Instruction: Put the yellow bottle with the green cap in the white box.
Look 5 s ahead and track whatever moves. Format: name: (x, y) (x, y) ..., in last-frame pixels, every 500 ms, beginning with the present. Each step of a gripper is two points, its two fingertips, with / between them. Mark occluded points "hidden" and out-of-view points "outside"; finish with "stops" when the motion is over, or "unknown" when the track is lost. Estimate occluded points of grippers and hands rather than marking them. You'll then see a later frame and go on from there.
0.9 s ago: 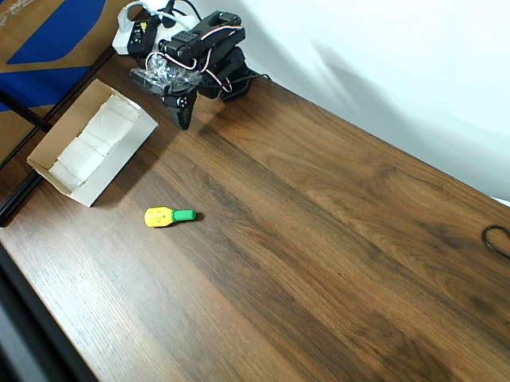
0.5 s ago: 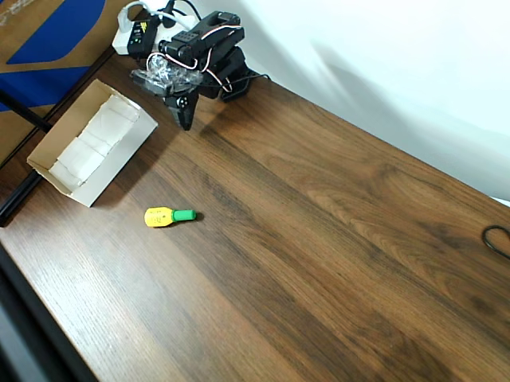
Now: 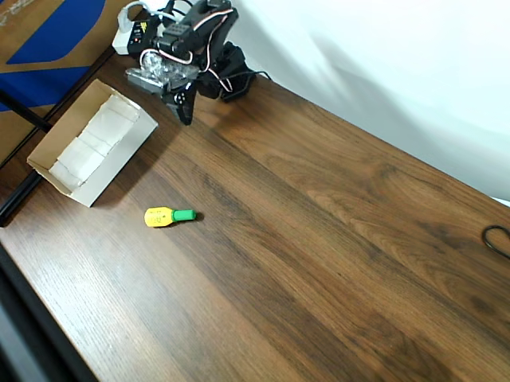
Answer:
gripper: (155, 139)/(155, 139) (150, 136)/(150, 136) (156, 149)/(157, 149) (141, 158)/(142, 158) (154, 177)/(157, 175) (128, 200)/(135, 198) (147, 225)/(158, 218) (163, 239)/(177, 227) (158, 249)/(171, 236) (152, 248)/(165, 236) (156, 248)/(165, 236)

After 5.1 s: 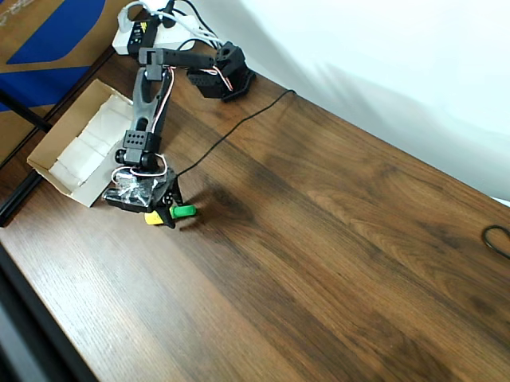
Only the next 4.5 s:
yellow bottle with green cap: (167, 214) (165, 211) (157, 205) (113, 175) (85, 146) (84, 130) (91, 139) (99, 148) stops
gripper: (156, 248)/(167, 234) (155, 250)/(159, 246) (144, 245)/(148, 241) (82, 205)/(89, 204) (42, 164)/(49, 165) (39, 139)/(46, 140) (43, 141)/(61, 143) (46, 138)/(46, 138) (81, 109)/(85, 114) (112, 112)/(112, 112)

